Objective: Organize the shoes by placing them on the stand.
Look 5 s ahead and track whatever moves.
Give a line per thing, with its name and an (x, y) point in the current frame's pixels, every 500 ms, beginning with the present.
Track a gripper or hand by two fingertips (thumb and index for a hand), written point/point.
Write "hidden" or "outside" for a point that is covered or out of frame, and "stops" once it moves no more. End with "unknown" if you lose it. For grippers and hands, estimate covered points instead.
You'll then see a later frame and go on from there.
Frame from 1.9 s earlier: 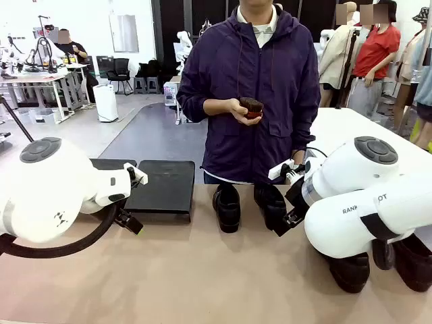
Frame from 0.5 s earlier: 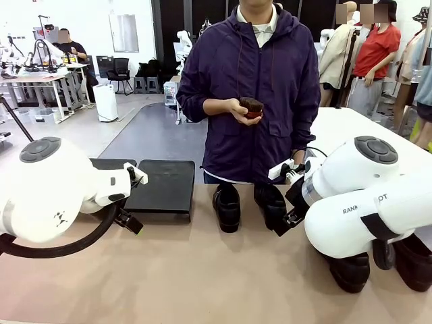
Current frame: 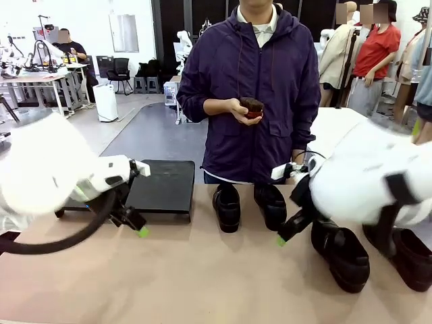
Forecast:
black leather shoe: (227, 207) (227, 207) (227, 207) (227, 207) (227, 207) (227, 207) (230, 198) (231, 167) (229, 146) (231, 145) (233, 139)
red-brown shoe brush: (251, 108) (251, 108) (248, 107) (241, 110) (233, 113) (226, 115) (224, 115) (216, 113) (209, 111) (210, 107) (225, 115)
hand on the left: (247, 111)/(261, 117) (247, 110)/(261, 117) (245, 109)/(259, 116) (236, 113)/(251, 116) (227, 117)/(243, 116) (219, 119)/(236, 117) (217, 119)/(234, 117) (209, 116)/(226, 114) (202, 113)/(219, 111) (204, 105)/(220, 110) (224, 113)/(240, 107)
hand on the right: (288, 181)/(290, 192) (286, 188)/(288, 199) (285, 188)/(288, 199) (265, 180)/(269, 197) (246, 172)/(251, 195) (234, 193)/(243, 217) (236, 191)/(242, 212) (239, 155)/(243, 177) (238, 134)/(242, 156) (239, 132)/(243, 154) (242, 128)/(246, 151)
robot's left gripper: (143, 234)/(122, 223) (85, 183)/(61, 184) outside outside stops
robot's right gripper: (299, 228)/(279, 242) (385, 190)/(366, 193) outside outside outside outside outside/(423, 189) (415, 206)/(383, 206) (386, 227)/(356, 227) (373, 241)/(344, 241) (372, 251)/(342, 250)

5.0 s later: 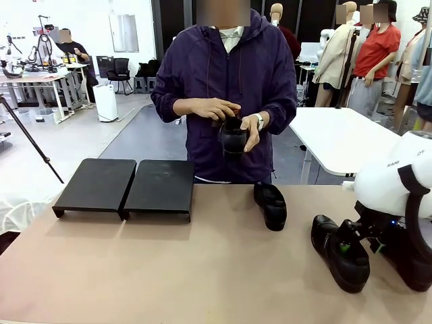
black leather shoe with strap: (341, 253) (341, 253) (342, 252) (356, 238) (389, 207) (405, 189) (396, 190) (393, 192) (417, 199) (327, 197) (205, 215)
black leather shoe: (233, 139) (235, 137) (234, 136) (235, 136) (236, 137) (235, 149) (232, 179) (230, 203) (230, 209) stops
red-brown shoe brush: (225, 115) (230, 115) (229, 114) (228, 112) (223, 102) (221, 98) (222, 102) (224, 105) (225, 107) (226, 106) (219, 106)
hand on the left: (224, 113)/(240, 107) (229, 112)/(245, 106) (227, 110)/(244, 104) (227, 109)/(242, 105) (219, 97)/(231, 99) (215, 92)/(224, 98) (217, 96)/(225, 103) (218, 100)/(226, 107) (219, 102)/(226, 110) (222, 101)/(230, 108) (215, 101)/(223, 108)
hand on the right: (242, 128)/(246, 151) (245, 127)/(248, 150) (244, 126)/(246, 149) (246, 126)/(248, 149) (246, 126)/(248, 149) (245, 139)/(248, 162) (243, 171)/(246, 194) (240, 198)/(244, 220) (240, 203)/(244, 224) (243, 160)/(242, 176) (264, 175)/(266, 185)
robot's right gripper: (372, 251)/(342, 250) (363, 256)/(347, 256) (355, 257)/(353, 257) (371, 239)/(369, 239) outside/(431, 191) outside/(430, 196) (381, 185)/(379, 185) (430, 195)/(427, 195) outside (343, 194)/(341, 193) (218, 203)/(216, 203)

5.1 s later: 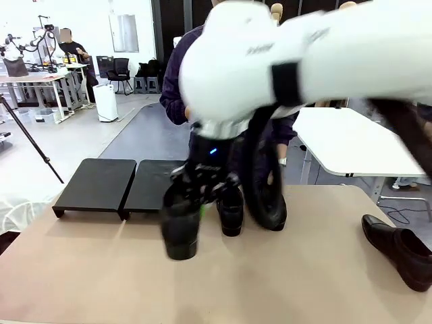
black leather shoe with strap: (180, 220) (177, 241) (173, 263) (173, 272) (177, 274) (180, 276) stops
black leather shoe: (271, 205) (271, 205) (271, 205) (271, 205) (271, 205) (271, 205) (271, 205) (271, 205) (271, 205) (271, 205) (269, 181)
red-brown shoe brush: (217, 106) (221, 106) (225, 107) (231, 107) (238, 108) (246, 109) (250, 110) (250, 111) (247, 110) (244, 110) (243, 109)
hand on the left: (213, 101)/(221, 108) (217, 102)/(226, 108) (221, 102)/(230, 109) (227, 103)/(237, 110) (234, 104)/(244, 111) (241, 105)/(252, 113) (246, 106)/(256, 114) (246, 107)/(257, 115) (243, 106)/(253, 114) (240, 105)/(250, 113) (239, 104)/(248, 112)
hand on the right: (269, 181)/(273, 190) (269, 185)/(272, 195) (269, 188)/(272, 199) (270, 190)/(274, 201) (273, 191)/(277, 202) (276, 192)/(280, 202) (277, 192)/(281, 202) (276, 190)/(279, 200) (273, 165)/(269, 173) (277, 196)/(290, 213) (276, 172)/(286, 191)
robot's right gripper: (201, 214)/(199, 213) (188, 252)/(186, 252) (185, 270)/(183, 270) (190, 268)/(188, 268) (191, 270)/(179, 268) (200, 262)/(169, 258) (257, 216)/(217, 209) (431, 171)/(390, 162) outside outside outside

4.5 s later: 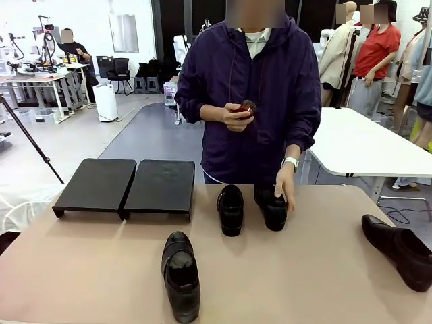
black leather shoe: (271, 205) (269, 181) (266, 157) (263, 145) (260, 140) (257, 136) (261, 135) (268, 134) (275, 130) stops
red-brown shoe brush: (244, 110) (243, 109) (241, 108) (238, 107) (233, 107) (228, 107) (235, 104) (246, 104) (260, 107) (261, 109) (260, 111)
hand on the left: (240, 105)/(250, 113) (239, 104)/(248, 112) (237, 104)/(247, 111) (234, 103)/(244, 110) (229, 103)/(239, 110) (224, 103)/(234, 109) (231, 98)/(241, 106) (243, 99)/(255, 102) (257, 104)/(273, 99) (259, 106)/(274, 101) (258, 107)/(274, 103)
hand on the right: (277, 196)/(290, 213) (276, 172)/(286, 191) (274, 148)/(282, 169) (271, 135)/(279, 157) (267, 129)/(276, 152) (263, 123)/(273, 146) (267, 123)/(276, 146) (274, 121)/(283, 146) (282, 118)/(291, 144) stops
robot's left gripper: outside outside outside (149, 204)/(106, 218) (208, 229)/(172, 248) (214, 230)/(179, 249) (218, 236)/(183, 252) (221, 252)/(187, 263) (222, 264)/(188, 273) (212, 271)/(193, 274) (200, 274)/(198, 275)

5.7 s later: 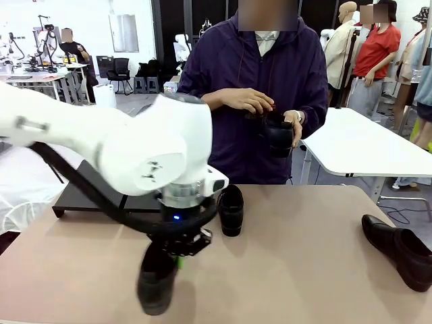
black leather shoe with strap: (160, 268) (105, 229) (96, 205) (99, 206) (118, 186) (136, 166) (144, 160) (145, 164) (144, 170) (142, 180) (143, 180)
hand on the left: (258, 107)/(273, 103) (256, 106)/(271, 102) (254, 102)/(270, 96) (255, 102)/(271, 95) (255, 102)/(271, 97) (255, 103)/(271, 98) (255, 103)/(270, 98) (255, 102)/(270, 97) (255, 102)/(270, 96) stops
robot's left gripper: (178, 264)/(176, 264) (122, 223)/(120, 223) (111, 202)/(109, 202) (114, 204)/(112, 204) (132, 179)/(130, 178) (153, 154)/(152, 153) (153, 162)/(152, 162) (154, 164)/(153, 164) (155, 169)/(154, 168) (150, 176)/(149, 176) (157, 176)/(145, 174)

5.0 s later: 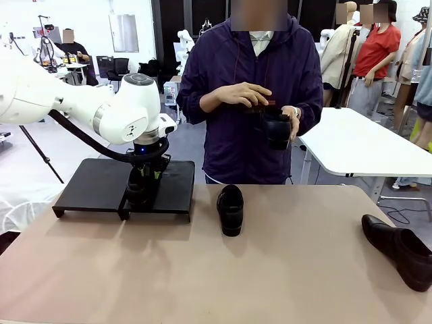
robot's left gripper: (157, 176)/(145, 174) (158, 159)/(135, 155) (126, 149)/(102, 141) (44, 147)/(22, 163) (8, 163)/outside (20, 164)/outside stops
robot's right gripper: outside outside outside outside outside outside outside outside outside/(404, 228) (420, 237)/(390, 238) (417, 249)/(388, 250)

